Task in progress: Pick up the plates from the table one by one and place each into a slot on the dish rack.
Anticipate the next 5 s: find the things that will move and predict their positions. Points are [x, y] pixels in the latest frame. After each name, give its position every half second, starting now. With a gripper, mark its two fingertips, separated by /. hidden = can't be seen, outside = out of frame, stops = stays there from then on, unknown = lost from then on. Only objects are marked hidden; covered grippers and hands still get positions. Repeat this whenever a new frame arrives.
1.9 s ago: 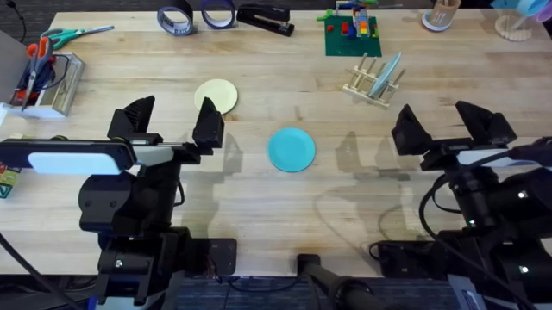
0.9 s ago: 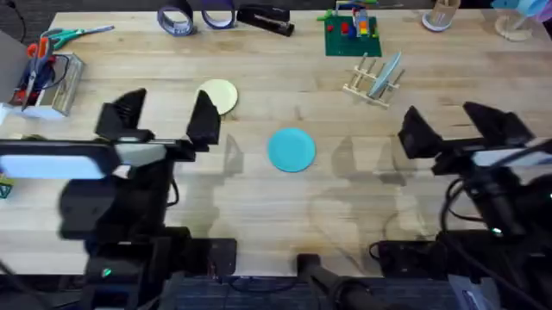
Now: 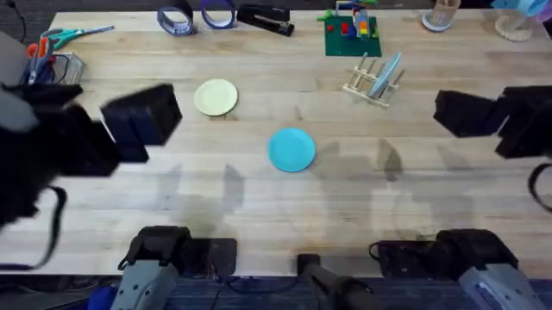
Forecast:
robot's left gripper: [79, 84]/[156, 83] [89, 85]/[162, 78] [109, 86]/[175, 80] [152, 88]/[152, 88] [194, 94]/[195, 94] [239, 115]/[239, 115] [251, 128]/[251, 128] [255, 130]/[255, 130] [267, 136]/[267, 136] [268, 135]/[268, 135] [271, 135]/[271, 135]

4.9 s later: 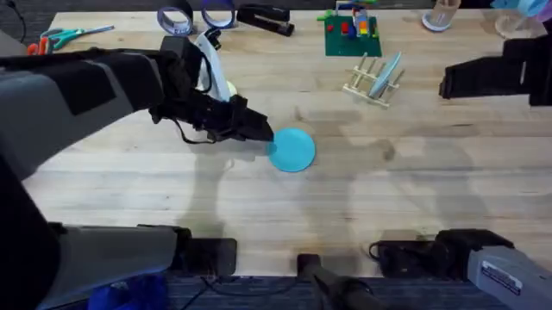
robot's left gripper: [270, 136]/[270, 136] [276, 137]/[276, 137] [275, 140]/[275, 140] [276, 147]/[276, 147] stops
robot's right gripper: [448, 90]/[509, 89] [448, 90]/[509, 89] [448, 90]/[509, 89] [448, 90]/[509, 89] [442, 90]/[499, 92] [409, 95]/[453, 109] [372, 117]/[404, 134] [338, 124]/[369, 133] [316, 130]/[346, 136] [300, 134]/[328, 138] [297, 133]/[326, 141]

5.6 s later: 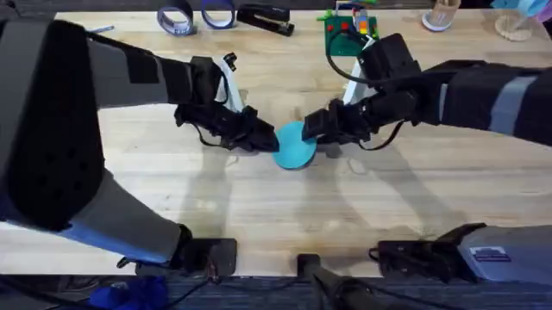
teal plate: [294, 145] [295, 146] [295, 145] [310, 138] [341, 108] [392, 86] [417, 76] [424, 73] [438, 69] [441, 69] [436, 67]
robot's left gripper: [276, 147]/[276, 147] [276, 147]/[276, 147] [273, 141]/[273, 141] [266, 114]/[266, 114] [235, 109]/[235, 109] [191, 85]/[191, 85] [157, 81]/[212, 90] stops
robot's right gripper: [306, 137]/[317, 140] [310, 138]/[310, 138] [309, 139]/[309, 139] [323, 130]/[323, 130] [352, 96]/[353, 96] [410, 76]/[410, 76] [445, 65]/[445, 65] [445, 65]/[445, 65] [472, 63]/[472, 63] [477, 63]/[477, 63] [460, 53]/[460, 53]

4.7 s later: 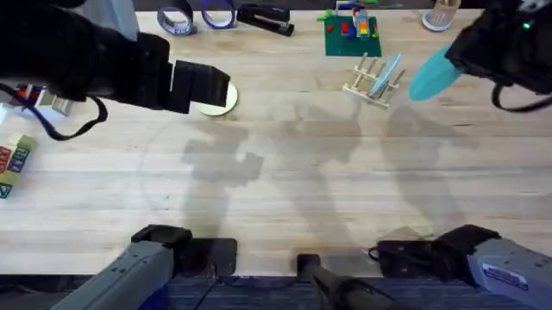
teal plate: [438, 71] [435, 64] [431, 59] [428, 60] [425, 60] [421, 61] [417, 61] [413, 66] [409, 67] [407, 67] [401, 70]
robot's right gripper: [467, 63]/[467, 63] [459, 44]/[459, 44] [458, 44]/[458, 44] [457, 44]/[457, 44] [443, 51]/[443, 51] [442, 43]/[442, 43] [433, 49]/[433, 49] [436, 49]/[436, 49] [427, 53]/[427, 53] [426, 50]/[426, 50] [417, 58]/[417, 58]

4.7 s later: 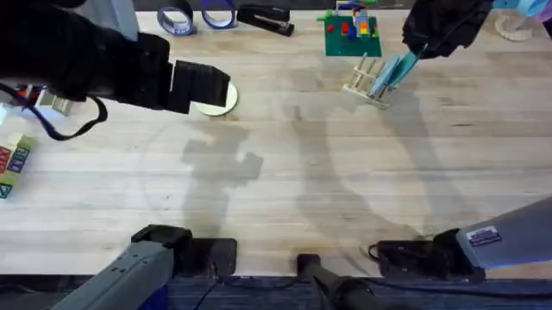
teal plate: [405, 66] [398, 72] [398, 73] [396, 76] stops
robot's left gripper: [156, 81]/[213, 90] [156, 81]/[213, 90] [156, 81]/[213, 90] [156, 81]/[213, 90] [156, 81]/[213, 90] [156, 81]/[213, 90] [156, 81]/[213, 90] [156, 81]/[213, 90] [184, 86]/[184, 86] [183, 86]/[183, 86] [181, 79]/[181, 79]
robot's right gripper: [423, 52]/[423, 52] [416, 59]/[416, 59] [414, 59]/[416, 59] [413, 58]/[417, 60] [408, 38]/[426, 42] [369, 18]/[423, 14] [331, 42]/[377, 23] [308, 58]/[349, 33] stops

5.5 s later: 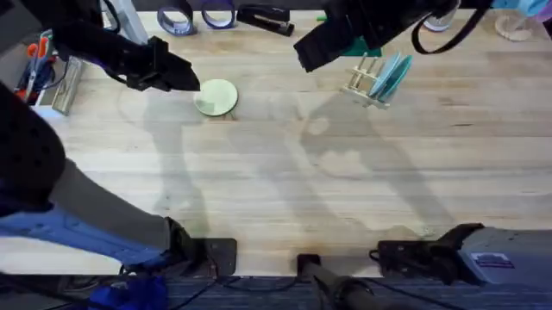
robot's left gripper: [196, 85]/[196, 85] [194, 91]/[194, 91] [197, 86]/[197, 86] [196, 84]/[196, 84] [195, 86]/[195, 86] [202, 95]/[202, 95] stops
robot's right gripper: [307, 59]/[349, 33] [306, 59]/[348, 33] [306, 59]/[348, 33] [306, 59]/[348, 33] [306, 59]/[348, 33] [306, 59]/[348, 33] [306, 59]/[348, 33] [281, 54]/[320, 37] [265, 59]/[303, 55] [242, 64]/[278, 66] [224, 76]/[259, 82]

